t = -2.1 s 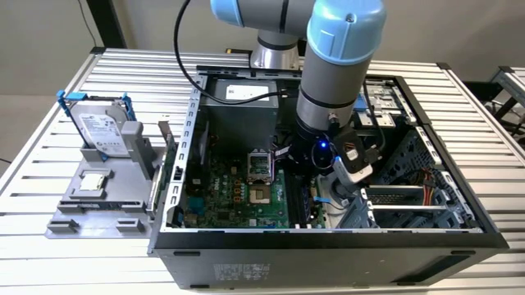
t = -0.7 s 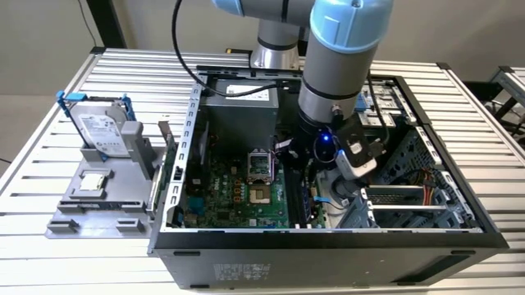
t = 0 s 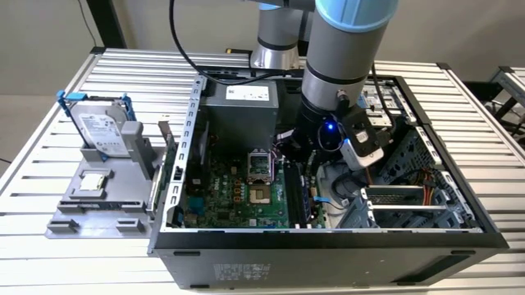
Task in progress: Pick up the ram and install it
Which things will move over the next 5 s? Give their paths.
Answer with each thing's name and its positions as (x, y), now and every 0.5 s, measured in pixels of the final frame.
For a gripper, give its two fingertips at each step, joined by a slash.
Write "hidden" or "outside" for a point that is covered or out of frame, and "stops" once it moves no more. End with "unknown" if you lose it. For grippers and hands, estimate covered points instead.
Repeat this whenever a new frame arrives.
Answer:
gripper: (333, 167)/(286, 168) (308, 172)/(308, 172) stops

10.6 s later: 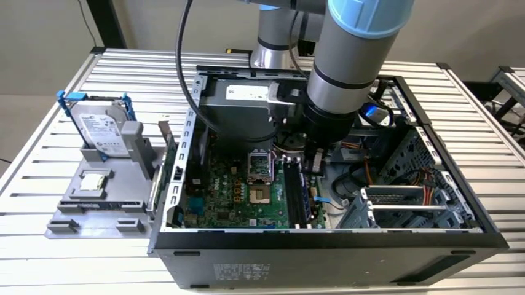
gripper: (307, 172)/(307, 172) (307, 172)/(307, 172) (307, 172)/(307, 172) (307, 172)/(307, 172) (307, 174)/(307, 174) (307, 175)/(307, 175) (307, 181)/(307, 181) (307, 185)/(307, 185) (306, 188)/(306, 188) (306, 187)/(306, 187) (308, 180)/(308, 180)

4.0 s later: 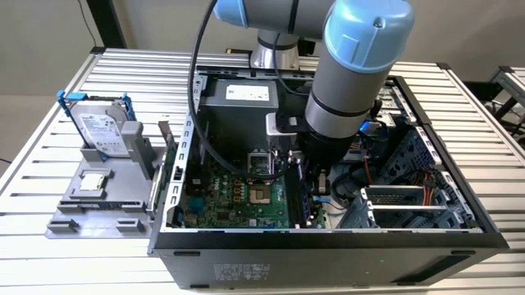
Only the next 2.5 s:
gripper: (306, 188)/(306, 188) (306, 187)/(306, 187) (308, 180)/(308, 180) (311, 173)/(311, 173) (314, 165)/(314, 165) (315, 163)/(315, 163)

